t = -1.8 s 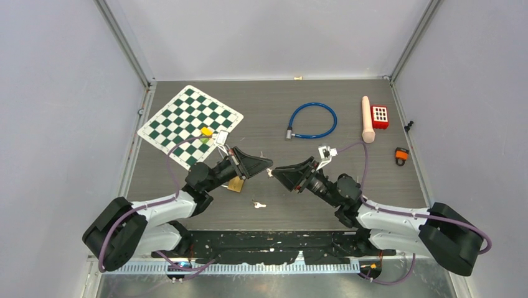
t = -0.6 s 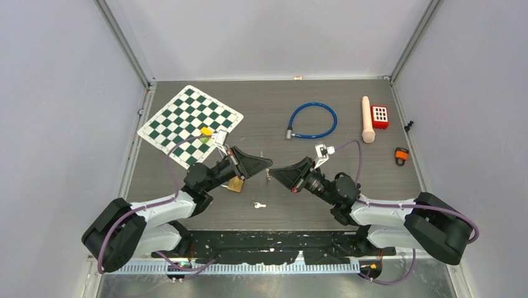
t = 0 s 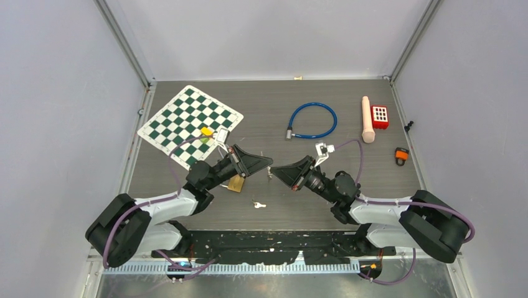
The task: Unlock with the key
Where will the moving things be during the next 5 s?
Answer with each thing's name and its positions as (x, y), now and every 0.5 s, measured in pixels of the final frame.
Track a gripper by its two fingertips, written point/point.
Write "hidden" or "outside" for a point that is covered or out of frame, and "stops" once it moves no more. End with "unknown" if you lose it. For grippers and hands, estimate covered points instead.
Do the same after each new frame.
large brass padlock: (233, 183) (233, 183) (233, 183) (233, 183) (233, 183) (233, 181) (237, 181) (245, 179) stops
silver key on a ring: (270, 172) (276, 170) (280, 170) (280, 170) (280, 171) (280, 172) (275, 175) (266, 180) (263, 184) stops
robot's left gripper: (271, 159)/(271, 159) (249, 158)/(257, 154) (224, 178)/(245, 173) (230, 172)/(249, 173) (228, 178)/(246, 180) (233, 178)/(244, 179) (237, 175)/(249, 175) (245, 174)/(255, 173) (246, 168)/(257, 169) stops
robot's right gripper: (271, 168)/(271, 168) (278, 168)/(278, 168) (282, 170)/(282, 170) (282, 170)/(282, 170) (282, 170)/(283, 170) (282, 170)/(282, 170) (278, 173)/(279, 173) (266, 177)/(266, 177) (263, 181)/(263, 180) stops

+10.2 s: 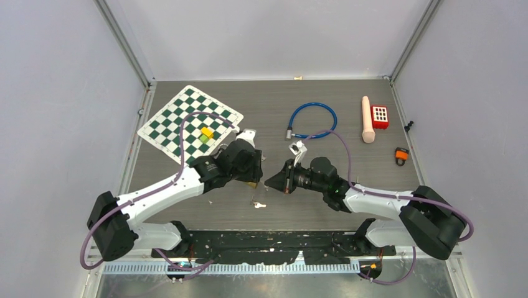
large brass padlock: (250, 179) (248, 180) (248, 180) (248, 181) (246, 183) (241, 186) (238, 187) (238, 184) stops
silver key on a ring: (265, 185) (264, 186) (263, 186) (263, 185) (260, 186) (255, 188) stops
robot's left gripper: (250, 171)/(261, 174) (248, 171)/(260, 174) (248, 171)/(260, 174) (249, 172)/(260, 175) (246, 172)/(257, 174) (241, 179)/(252, 179) (235, 178)/(246, 176) (235, 176)/(245, 174) stops
robot's right gripper: (266, 182)/(266, 182) (264, 183)/(264, 183) (263, 184)/(263, 184) (264, 182)/(264, 182) (262, 181)/(262, 181) (256, 185)/(257, 185) stops

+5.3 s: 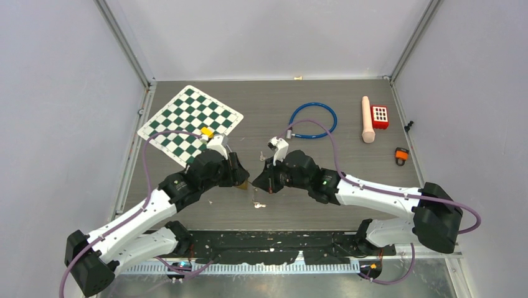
large brass padlock: (239, 183) (239, 183) (241, 184) (243, 186) (240, 189) (246, 188) (253, 186) (249, 190) (244, 190) stops
silver key on a ring: (253, 186) (253, 186) (253, 186) (253, 187) (251, 188) (255, 186) (266, 183) (264, 186) (261, 184) (262, 180) (261, 172)
robot's left gripper: (237, 174)/(248, 173) (238, 174)/(248, 174) (239, 175)/(249, 174) (242, 177)/(253, 178) (240, 181)/(250, 180) (242, 181)/(252, 180) (254, 182)/(262, 182) (248, 172)/(257, 174) (235, 186)/(249, 181) (239, 179)/(253, 176) (250, 171)/(255, 169)
robot's right gripper: (254, 183)/(254, 183) (254, 183)/(254, 183) (254, 183)/(254, 183) (254, 183)/(254, 183) (252, 185)/(252, 185) (254, 183)/(255, 183) (266, 178)/(266, 179) (265, 182)/(265, 182) (261, 180)/(261, 180) (261, 177)/(261, 177) (263, 165)/(263, 165)

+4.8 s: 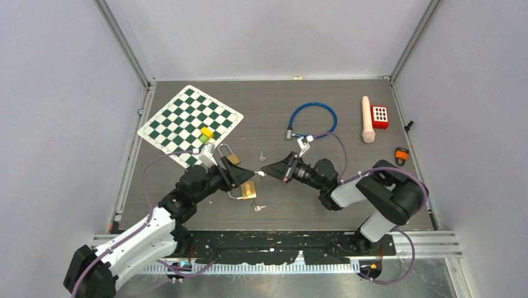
silver key on a ring: (260, 173) (262, 170) (263, 169) (263, 168) (263, 167) (262, 168) (261, 170) (260, 171) (260, 171) (266, 171) (274, 171)
robot's left gripper: (245, 175)/(253, 172) (255, 167)/(257, 165) (258, 164)/(258, 164) (258, 164)/(258, 164) (258, 162)/(259, 162) (256, 162)/(256, 162) (254, 162)/(255, 162) (256, 163)/(256, 163) (256, 162)/(257, 162) (227, 170)/(242, 163) (222, 199)/(239, 191)
robot's right gripper: (261, 169)/(261, 169) (263, 164)/(263, 164) (263, 163)/(263, 163) (263, 163)/(263, 163) (263, 162)/(263, 162) (262, 164)/(263, 164) (263, 167)/(263, 165) (260, 169)/(260, 168) (260, 169)/(260, 169) (267, 168)/(267, 168) (277, 170)/(277, 170)

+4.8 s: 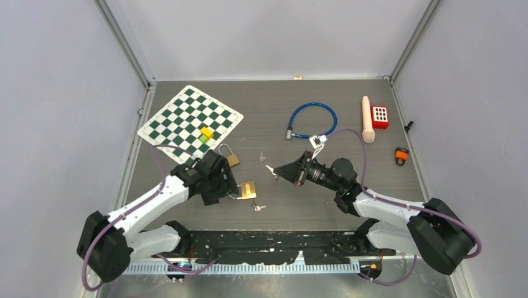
large brass padlock: (244, 190) (244, 190) (244, 191) (244, 192) (243, 192) (243, 192) (244, 192) (245, 181) (251, 175) stops
silver key on a ring: (272, 171) (279, 170) (282, 170) (285, 170) (287, 171) (289, 173) (289, 173) (283, 179) (272, 183) stops
robot's left gripper: (220, 200)/(238, 192) (228, 192)/(237, 189) (220, 170)/(228, 168) (222, 184)/(245, 173) (230, 199)/(247, 182) (236, 200)/(250, 183) (240, 197)/(250, 186) (240, 187)/(251, 175) (248, 179)/(258, 166) stops
robot's right gripper: (274, 169)/(275, 169) (281, 168)/(282, 168) (284, 167)/(284, 167) (287, 168)/(287, 168) (290, 172)/(290, 172) (291, 172)/(291, 172) (291, 173)/(291, 172) (286, 179)/(286, 179) (274, 183)/(274, 183) stops

